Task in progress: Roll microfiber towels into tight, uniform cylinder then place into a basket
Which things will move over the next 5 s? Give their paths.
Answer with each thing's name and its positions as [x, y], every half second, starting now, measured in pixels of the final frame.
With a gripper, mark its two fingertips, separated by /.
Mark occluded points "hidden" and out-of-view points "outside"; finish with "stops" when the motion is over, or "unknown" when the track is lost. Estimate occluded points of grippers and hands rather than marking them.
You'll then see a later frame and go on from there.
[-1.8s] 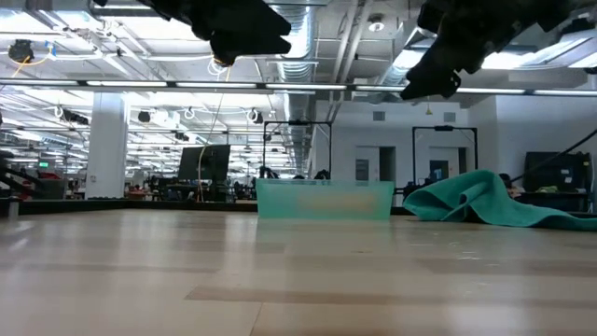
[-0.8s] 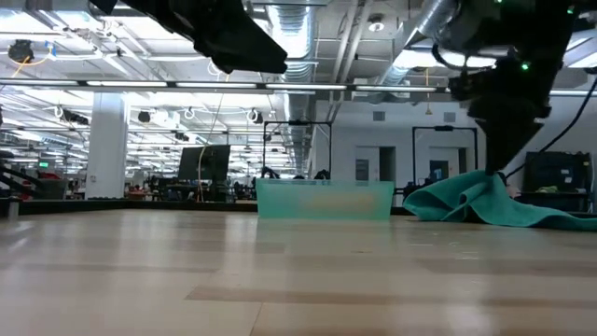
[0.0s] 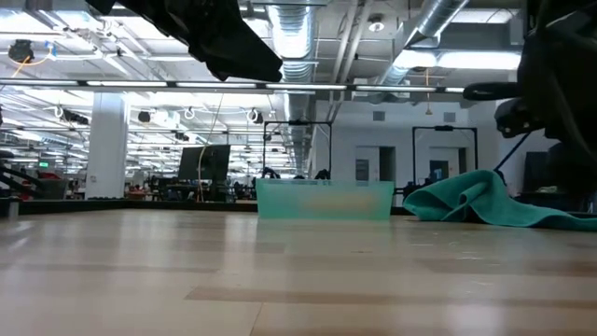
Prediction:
robot's left gripper: [282, 76]/[282, 65] [284, 74]/[283, 63] [291, 60]/[290, 52] [290, 61]/[290, 52] [290, 61]/[290, 51] [287, 68]/[285, 60] [284, 73]/[284, 67] [285, 72]/[285, 66] [286, 71]/[285, 64] [287, 68]/[283, 59] [312, 77]/[310, 74]
robot's right gripper: [580, 205]/[580, 181] outside outside outside/[595, 212] outside outside [595, 221]/[595, 219] [589, 213]/[589, 213] [556, 202]/[556, 201] [516, 172]/[516, 172] [498, 153]/[498, 153]

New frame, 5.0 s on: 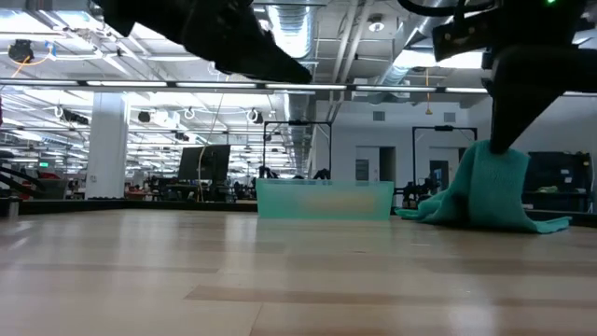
green microfiber towel: [483, 193] [483, 179] [484, 169] [493, 165] [493, 165] [491, 164] [485, 160] [430, 126] [339, 77] [330, 93] [314, 77]
robot's left gripper: [312, 77]/[310, 74] [346, 56]/[344, 49] [408, 119]/[415, 126] [412, 175]/[419, 191] [406, 199]/[415, 216] [394, 214]/[400, 225] [369, 206]/[369, 207] [291, 54]/[291, 54] outside outside outside
robot's right gripper: [498, 153]/[498, 153] [496, 117]/[496, 117] [496, 90]/[496, 90] [506, 77]/[506, 77] [508, 76]/[508, 76] [510, 75]/[510, 75] [529, 71]/[529, 71] [531, 14]/[531, 14] outside outside outside

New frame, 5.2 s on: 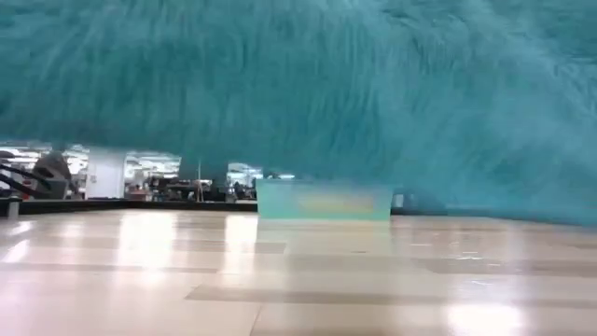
green microfiber towel: [308, 70] [336, 144] [345, 182] [345, 189] [345, 189] [345, 189] [344, 189] [343, 193] [343, 199] [340, 200] [336, 199]
robot's left gripper: outside [197, 64]/[197, 64] [227, 140]/[227, 140] [236, 146]/[236, 146] [237, 146]/[237, 146] [240, 143]/[240, 143] [244, 139]/[244, 139] [216, 155]/[216, 155] [208, 158]/[208, 158] [218, 144]/[218, 144] [243, 113]/[243, 113]
robot's right gripper: outside [473, 44]/[473, 44] [470, 116]/[470, 116] [465, 130]/[465, 130] [462, 131]/[462, 131] [460, 131]/[460, 130] [459, 132]/[459, 132] [464, 129]/[464, 129] [485, 187]/[485, 187] [483, 161]/[483, 161] [452, 126]/[452, 126]

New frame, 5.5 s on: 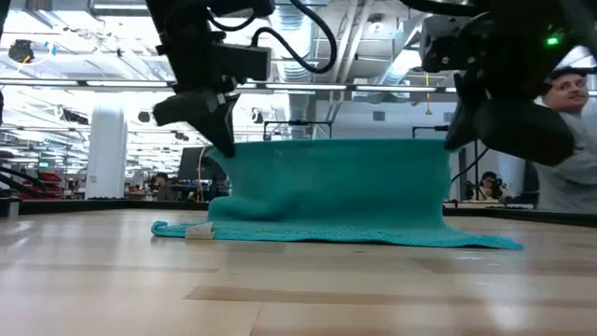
green microfiber towel: [332, 199] [335, 206] [338, 213] [338, 217] [347, 223] [353, 227] [351, 228] [351, 229] [352, 229] [355, 228] [329, 230]
robot's left gripper: [228, 156]/[228, 156] [204, 154]/[204, 154] [180, 200]/[180, 200] [169, 220]/[169, 220] [159, 216]/[158, 216] [146, 219]/[130, 222] [185, 168]/[168, 170] [210, 198]/[197, 206] [296, 188]/[294, 191] [301, 238]/[298, 245] [287, 240]/[289, 243]
robot's right gripper: [454, 149]/[454, 149] [479, 183]/[479, 182] [485, 187]/[485, 187] [495, 194]/[495, 193] [513, 204]/[512, 203] [535, 215]/[520, 206] [562, 172]/[530, 158] [555, 149]/[541, 139] [495, 153]/[493, 153] [483, 220]/[482, 220] [494, 239]/[493, 239]

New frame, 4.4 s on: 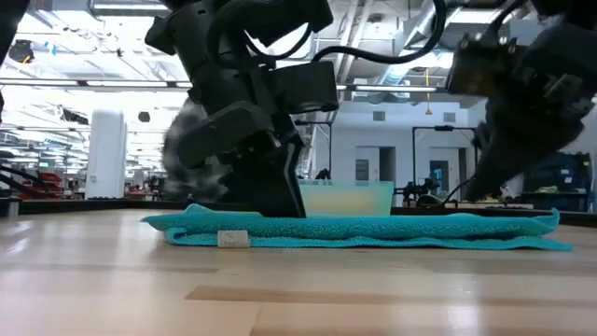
green microfiber towel: [356, 229] [337, 229] [314, 232] [317, 232] [321, 232] [322, 232] [319, 232] [305, 231] [291, 230] [280, 229] [285, 228]
robot's left gripper: [302, 236]/[298, 242] [289, 242]/[289, 246] [301, 232]/[302, 234] [377, 130]/[379, 127] [372, 163]/[375, 158] [373, 164]/[373, 159] [379, 204]/[384, 200] [339, 231]/[346, 227] [320, 219]/[328, 219] [273, 156]/[273, 157] [273, 197]/[269, 194]
robot's right gripper: [470, 196]/[469, 197] [488, 246]/[488, 246] [465, 222]/[465, 222] [439, 115]/[439, 115] [440, 81]/[441, 82] [414, 65]/[415, 67] stops

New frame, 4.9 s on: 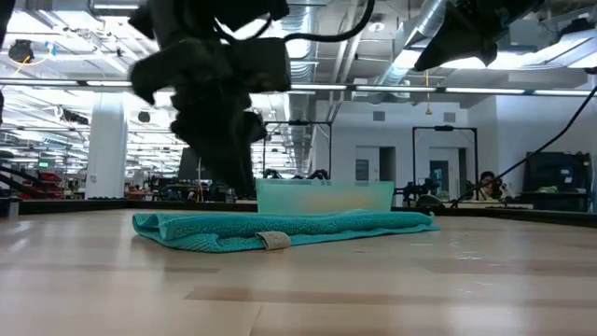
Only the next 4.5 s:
green microfiber towel: [280, 229] [303, 227] [312, 227] stops
robot's left gripper: [255, 195]/[249, 193] [286, 233]/[286, 230] [339, 203]/[347, 196] [275, 119]/[281, 119] [260, 111]/[265, 112] [260, 111]/[265, 112] [259, 112]/[265, 113] [242, 121]/[246, 124] [225, 77]/[228, 77] [224, 65]/[227, 65]
robot's right gripper: [414, 68]/[415, 69] [414, 67]/[414, 69] [414, 68]/[415, 69] [408, 120]/[408, 121] [408, 181]/[410, 181] [422, 222]/[423, 222] [401, 219]/[402, 219] [372, 180]/[372, 181] [320, 172]/[320, 173] [291, 214]/[292, 214]

